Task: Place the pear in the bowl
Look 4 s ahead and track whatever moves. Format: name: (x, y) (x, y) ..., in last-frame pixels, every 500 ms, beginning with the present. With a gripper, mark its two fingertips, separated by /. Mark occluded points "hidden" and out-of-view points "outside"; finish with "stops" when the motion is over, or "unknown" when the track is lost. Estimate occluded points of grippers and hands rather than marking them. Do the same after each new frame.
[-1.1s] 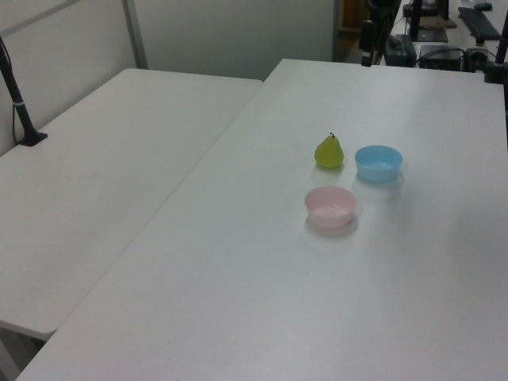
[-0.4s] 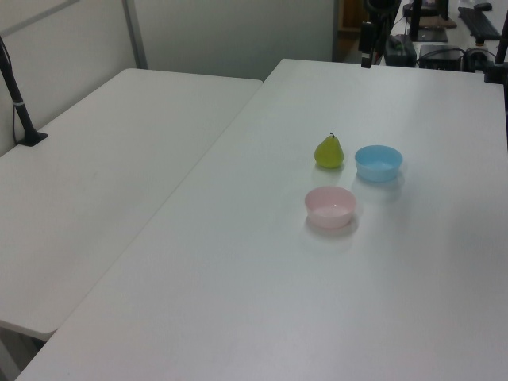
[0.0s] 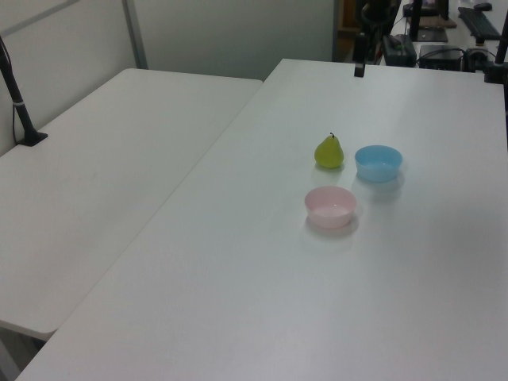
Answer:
green pear: (329, 153) (329, 153) (329, 153) (329, 150) (329, 143) (328, 159) (331, 181) (339, 197) (332, 201)
gripper: (368, 62)/(359, 77) (342, 106)/(334, 122) (331, 140)/(325, 158) (332, 149)/(327, 164) (333, 141)/(328, 155) (328, 149)/(323, 165) (333, 176)/(329, 193) (335, 182)/(332, 201) (332, 166)/(326, 190)

